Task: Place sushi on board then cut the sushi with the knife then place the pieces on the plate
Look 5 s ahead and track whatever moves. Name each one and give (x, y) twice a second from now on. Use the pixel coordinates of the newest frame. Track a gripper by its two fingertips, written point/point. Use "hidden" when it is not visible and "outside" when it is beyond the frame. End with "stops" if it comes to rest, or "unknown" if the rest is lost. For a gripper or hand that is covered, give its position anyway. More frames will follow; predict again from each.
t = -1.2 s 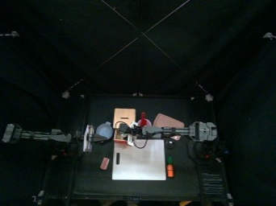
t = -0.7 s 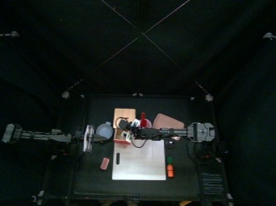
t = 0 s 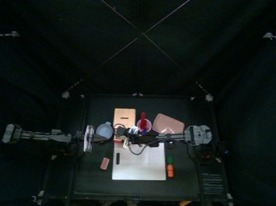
dark green sushi roll: hidden hidden hidden (123, 134) (123, 135) (131, 143) (140, 151) (141, 151) (140, 153) (140, 156) (141, 157)
robot's right gripper: (123, 140)/(127, 131) (123, 138)/(128, 130) (124, 138)/(128, 129) (123, 136)/(127, 129) (120, 137)/(124, 130) (126, 144)/(129, 136) (141, 156)/(142, 149) (141, 156)/(142, 150) (140, 157)/(140, 151) (143, 166)/(142, 157) (139, 166)/(140, 156)

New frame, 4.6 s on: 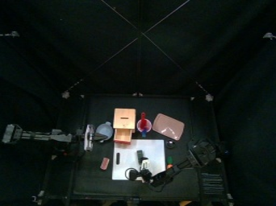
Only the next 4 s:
robot's left gripper: (105, 138)/(105, 138) (105, 138)/(105, 138) (105, 138)/(105, 138) (109, 135)/(109, 135) (109, 132)/(109, 132) stops
robot's right gripper: (142, 166)/(142, 157) (140, 164)/(142, 154) (150, 152)/(154, 142) (160, 144)/(164, 135) (163, 136)/(165, 125) (153, 125)/(155, 115) (146, 118)/(147, 109) (143, 119)/(144, 110) (143, 119)/(144, 111)

